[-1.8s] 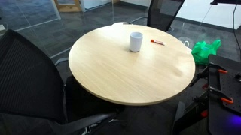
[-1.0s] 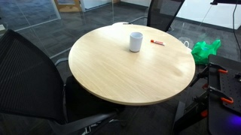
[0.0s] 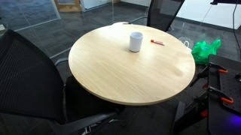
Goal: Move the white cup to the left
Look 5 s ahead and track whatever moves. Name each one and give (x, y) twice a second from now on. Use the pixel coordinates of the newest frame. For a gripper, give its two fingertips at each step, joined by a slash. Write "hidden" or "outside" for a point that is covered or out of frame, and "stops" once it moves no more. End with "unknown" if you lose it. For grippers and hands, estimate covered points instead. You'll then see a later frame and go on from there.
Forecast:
gripper: outside outside (171, 5)/(173, 10) (170, 5)/(172, 11) (166, 10)/(167, 16) (158, 17)/(161, 24) (151, 22)/(154, 29) (144, 24)/(146, 31) (140, 28)/(142, 35) (141, 32)/(142, 39) (140, 32)/(142, 39)

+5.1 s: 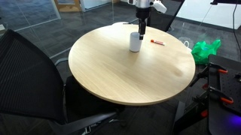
white cup: (136, 42) (136, 42) (136, 42) (136, 43) (136, 44) (136, 45) (133, 49) (133, 54) (134, 59) (135, 61) (136, 61)
gripper: (140, 33)/(141, 39) (139, 36)/(140, 42) (139, 41)/(140, 45) (139, 43)/(139, 44) (139, 43)/(139, 44) (137, 45)/(137, 46) (135, 49)/(135, 50) (135, 55)/(136, 55) (137, 59)/(138, 60) (139, 60)/(141, 61) (140, 58)/(143, 61)

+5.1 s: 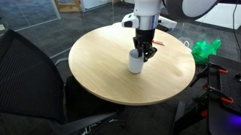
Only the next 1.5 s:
gripper: (140, 57)/(145, 61) (140, 49)/(151, 59) (142, 37)/(155, 48) (146, 25)/(158, 37)

